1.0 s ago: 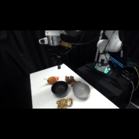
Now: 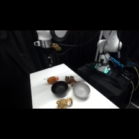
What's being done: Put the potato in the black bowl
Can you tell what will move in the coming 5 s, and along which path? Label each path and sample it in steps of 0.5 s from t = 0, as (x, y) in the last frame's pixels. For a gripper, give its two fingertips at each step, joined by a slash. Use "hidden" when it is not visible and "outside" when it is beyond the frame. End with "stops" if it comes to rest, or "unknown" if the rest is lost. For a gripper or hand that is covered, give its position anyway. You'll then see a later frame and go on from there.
orange-brown plush chicken toy: (52, 80) (52, 80) (52, 80) (52, 81) (51, 81) (50, 82) (48, 81) (49, 81) (54, 80) (58, 80) (61, 84)
black robot gripper: (50, 67)/(49, 64) (51, 71)/(50, 68) (51, 76)/(51, 72) (50, 79)/(51, 75) (49, 81)/(50, 77) (48, 84)/(50, 80) (47, 82)/(49, 79) (49, 81)/(50, 79) (54, 80)/(54, 78) (60, 80)/(59, 77) (62, 81)/(61, 78)

